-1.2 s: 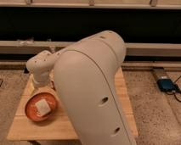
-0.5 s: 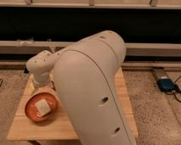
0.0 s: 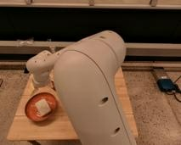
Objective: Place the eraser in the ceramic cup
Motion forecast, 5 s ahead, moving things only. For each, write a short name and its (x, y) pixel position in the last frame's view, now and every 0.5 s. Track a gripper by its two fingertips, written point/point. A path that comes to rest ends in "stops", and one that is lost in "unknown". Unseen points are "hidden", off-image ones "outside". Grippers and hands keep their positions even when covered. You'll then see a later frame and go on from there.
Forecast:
robot's right gripper: (31, 96)/(51, 87) (31, 96)/(51, 87) (33, 96)/(52, 86) (45, 89)/(62, 81) (55, 87)/(71, 80) (58, 85)/(73, 78) (63, 84)/(78, 79) (64, 85)/(78, 81) (68, 84)/(72, 83) (68, 82)/(69, 81) (68, 83)/(69, 83)

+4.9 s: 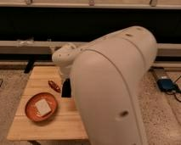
black eraser: (67, 88) (72, 94) (79, 96) (81, 96) (84, 95) (86, 94) (89, 93) (92, 93) (94, 95) (94, 97) (94, 100)
robot's right gripper: (68, 82)/(69, 81) (72, 85)/(74, 85) (83, 87)/(84, 87) (82, 87)/(83, 87) (88, 85)/(89, 85) (87, 86)/(89, 85) (91, 85)/(92, 85) (94, 83)/(96, 83) (92, 86)/(102, 85) (88, 88)/(107, 86) (87, 89)/(107, 87)

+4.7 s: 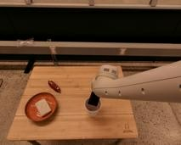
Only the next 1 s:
black eraser: (94, 98) (93, 102) (92, 106)
robot's right gripper: (88, 89)/(107, 87) (87, 88)/(106, 85) (83, 81)/(102, 77)

